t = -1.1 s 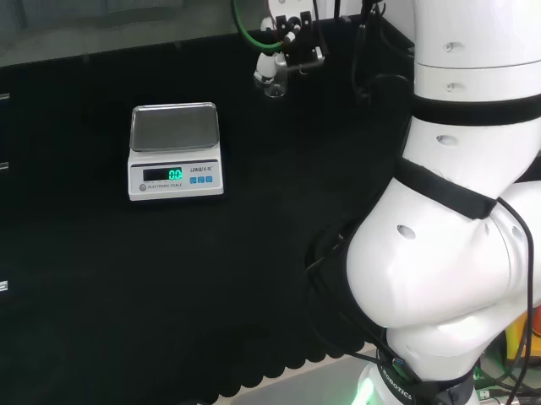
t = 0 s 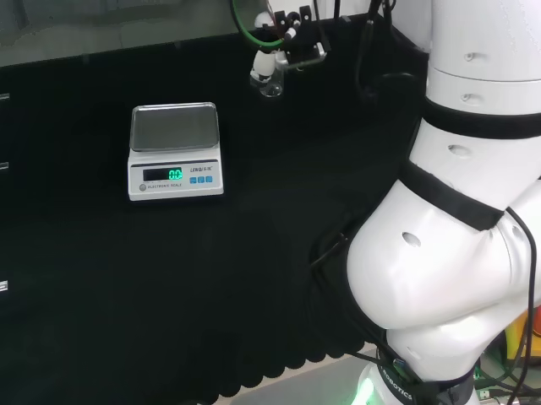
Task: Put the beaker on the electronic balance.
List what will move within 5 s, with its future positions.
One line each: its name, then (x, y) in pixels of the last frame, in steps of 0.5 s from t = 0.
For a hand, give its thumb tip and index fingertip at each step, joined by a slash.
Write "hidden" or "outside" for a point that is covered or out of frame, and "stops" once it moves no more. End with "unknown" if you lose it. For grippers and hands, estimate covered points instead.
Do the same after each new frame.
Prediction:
clear glass beaker: (271, 77) (245, 76) (217, 76) (204, 82) (191, 103) (186, 109) (183, 114) (182, 115) (182, 114) (170, 105) (157, 96)
robot hand: (258, 81)/(282, 70) (230, 80)/(256, 69) (203, 80)/(228, 69) (190, 85)/(215, 74) (179, 106)/(202, 95) (175, 113)/(198, 101) (171, 118)/(197, 106) (171, 119)/(197, 106) (171, 118)/(196, 105) (158, 109)/(182, 97) (145, 100)/(168, 89)

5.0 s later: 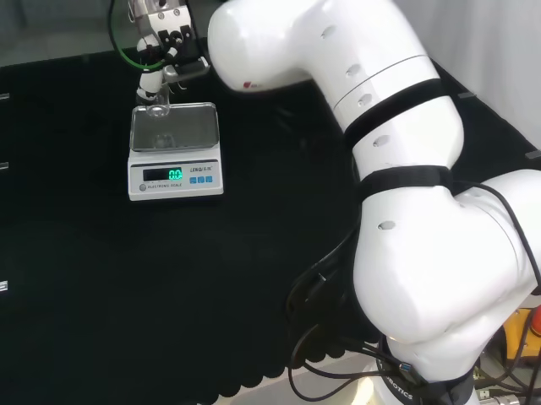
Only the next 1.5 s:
clear glass beaker: (157, 96) (156, 88) (162, 106) (169, 119)
robot hand: (145, 100)/(168, 89) (140, 90)/(167, 79) (145, 105)/(175, 95) (149, 120)/(183, 105)

